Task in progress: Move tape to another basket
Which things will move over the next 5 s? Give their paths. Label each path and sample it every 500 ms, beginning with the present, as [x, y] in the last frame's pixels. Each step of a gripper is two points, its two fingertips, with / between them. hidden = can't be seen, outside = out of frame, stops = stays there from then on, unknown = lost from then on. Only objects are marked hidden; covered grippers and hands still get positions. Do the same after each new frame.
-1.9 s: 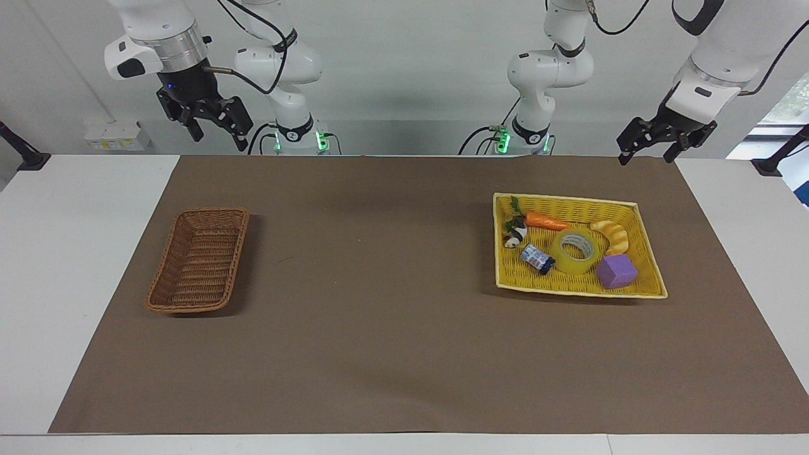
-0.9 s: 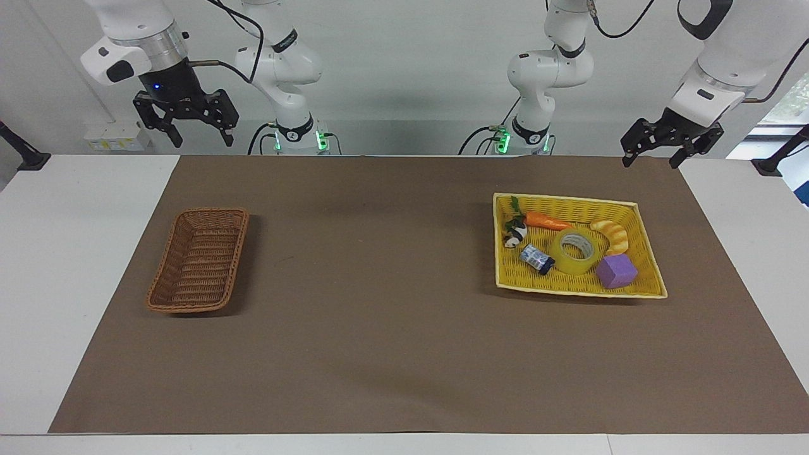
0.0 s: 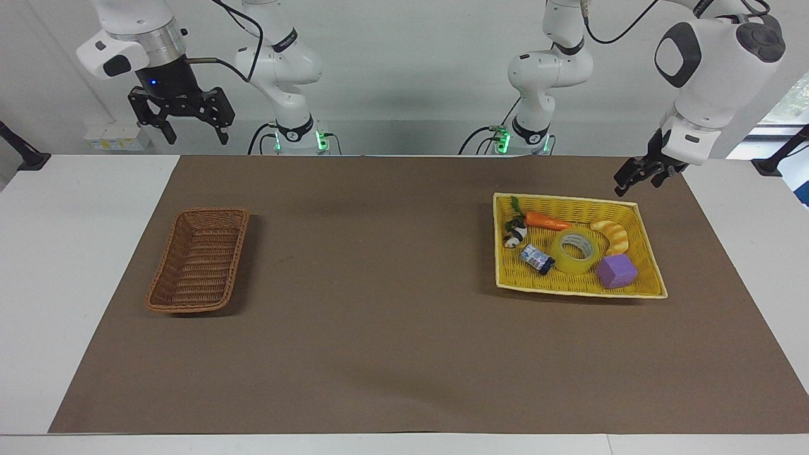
yellow tape roll: [575, 252] [575, 252] [575, 252] [570, 252] [575, 245] [548, 226] [483, 202] [424, 181] [376, 164] [342, 151] [325, 147]
robot's left gripper: [622, 193]/[656, 184] [608, 219]/[632, 209] [584, 239]/[604, 229] [574, 254]/[580, 251] [583, 246]/[590, 244] [573, 230]/[581, 229] [490, 210]/[498, 211] [431, 190]/[438, 193] [378, 177]/[385, 181] [347, 161]/[354, 165] [333, 154]/[340, 159]
robot's right gripper: [175, 140]/[223, 140] [175, 140]/[223, 140] [175, 140]/[223, 140] [175, 140]/[223, 140] [175, 140]/[223, 140] [175, 139]/[223, 140] [172, 139]/[221, 140] [210, 140]/[256, 133] [279, 150]/[317, 133] [306, 151]/[339, 132] [312, 151]/[338, 135]

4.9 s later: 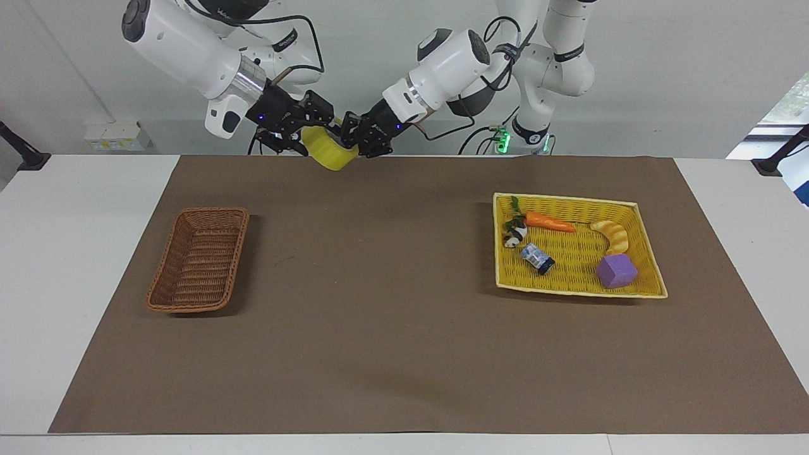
yellow tape roll: [330, 145] [311, 151] [304, 153] [276, 155] [216, 177] [175, 223] [181, 254] [190, 261] [195, 264] [208, 263] [209, 262]
robot's left gripper: [335, 154]/[342, 159] [325, 150]/[335, 157] [328, 136]/[349, 150] [384, 175]/[413, 183] [462, 207]/[496, 208] [560, 210]/[600, 213] [602, 196]/[646, 197] [614, 193]/[657, 193] [616, 186]/[659, 185] [627, 178]/[670, 177] [633, 171]/[677, 170]
robot's right gripper: [308, 152]/[339, 133] [319, 148]/[332, 140] [323, 146]/[323, 146] [309, 149]/[309, 149] [223, 160]/[223, 160] [187, 228]/[187, 228] [193, 249]/[193, 249] [203, 259]/[203, 259] [199, 261]/[213, 258] [195, 255]/[234, 251] [192, 231]/[234, 231]

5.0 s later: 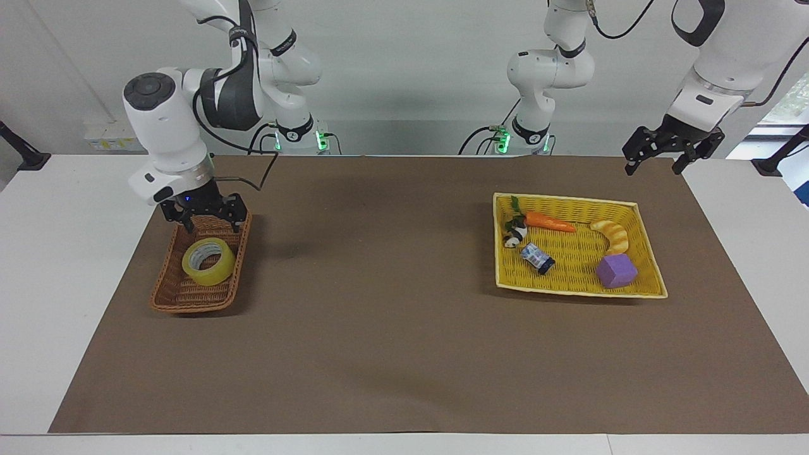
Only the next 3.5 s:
robot's right gripper: [192, 229]/[235, 229] [214, 183]/[255, 192] [214, 144]/[255, 155] [166, 126]/[209, 136] [200, 127]/[243, 136] [186, 133]/[231, 139] [178, 126]/[224, 130] [182, 129]/[227, 133]

